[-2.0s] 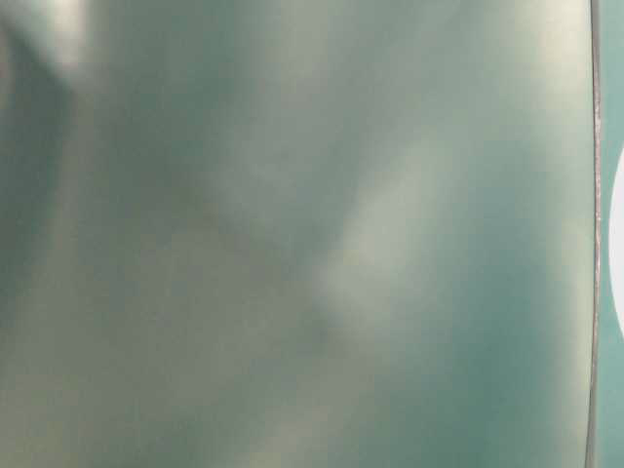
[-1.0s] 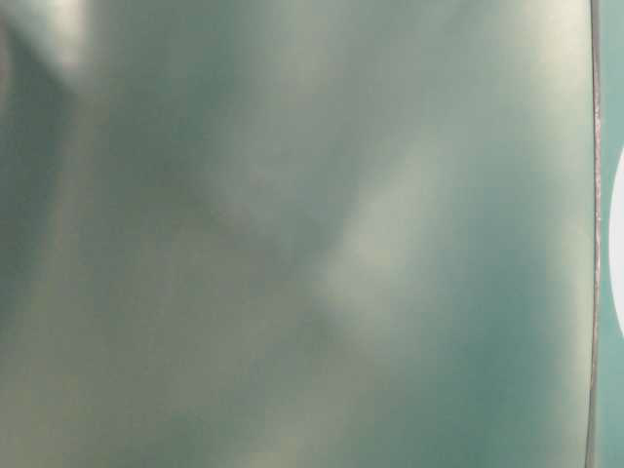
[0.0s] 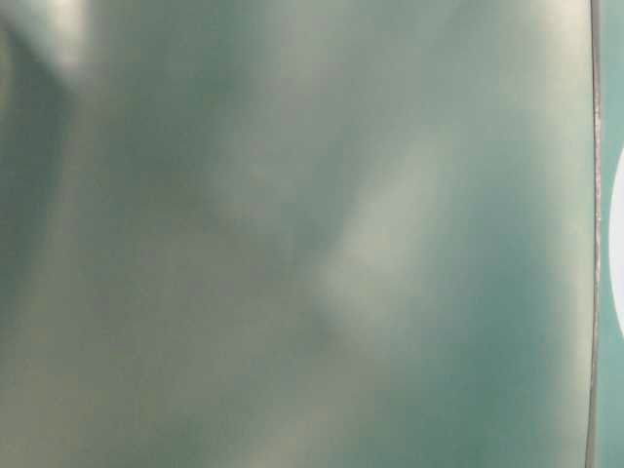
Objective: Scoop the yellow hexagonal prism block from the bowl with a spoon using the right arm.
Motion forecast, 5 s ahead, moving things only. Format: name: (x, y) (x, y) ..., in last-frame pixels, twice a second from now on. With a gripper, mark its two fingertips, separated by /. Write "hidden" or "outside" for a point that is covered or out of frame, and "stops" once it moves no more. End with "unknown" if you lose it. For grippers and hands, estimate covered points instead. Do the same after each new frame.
red spoon: hidden hidden hidden hidden hidden hidden hidden hidden (571, 54) (559, 87) (571, 98)
robot's right gripper: outside outside outside outside outside outside outside outside outside (508, 18)/(509, 36) (530, 74)/(538, 85)

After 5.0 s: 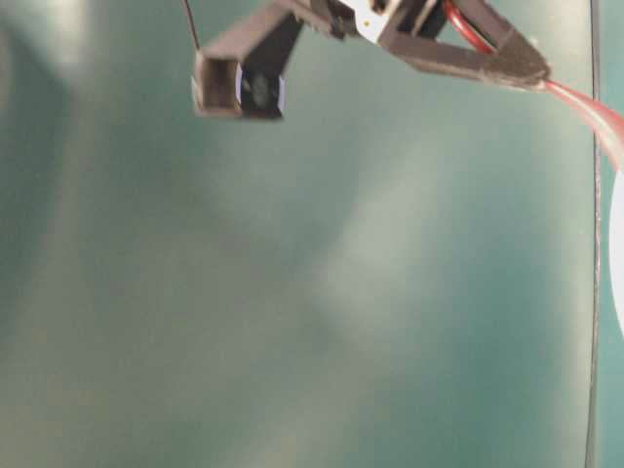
red spoon: (570, 97) (583, 114) (595, 118) (605, 128) (604, 160) (600, 191) (600, 206) (599, 211) (597, 223) (593, 233) (584, 238)
robot's right gripper: (530, 74)/(537, 84) (557, 109)/(563, 108) (599, 119)/(599, 115) outside outside/(617, 179) (608, 215)/(600, 204) (600, 224)/(592, 212) (598, 227)/(590, 215) (591, 234)/(583, 222) (573, 241)/(566, 228) (562, 243)/(556, 230)

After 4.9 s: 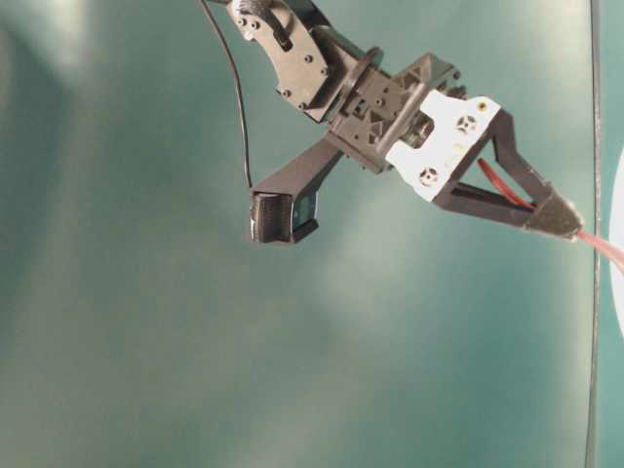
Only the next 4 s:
red spoon: (585, 237) (580, 242) (575, 248) (572, 252) (563, 263) (503, 264) (409, 247) (316, 198) (308, 198)
yellow hexagonal block: hidden hidden (622, 337) (622, 337) (607, 344) (533, 344) (421, 322) (319, 265) (309, 266)
robot's right gripper: (563, 242)/(558, 229) (560, 243)/(555, 230) (542, 250)/(538, 236) (538, 254)/(535, 240) (517, 254)/(516, 241) (470, 247)/(474, 235) (373, 219)/(384, 211) (274, 141)/(296, 146) (263, 137)/(287, 144)

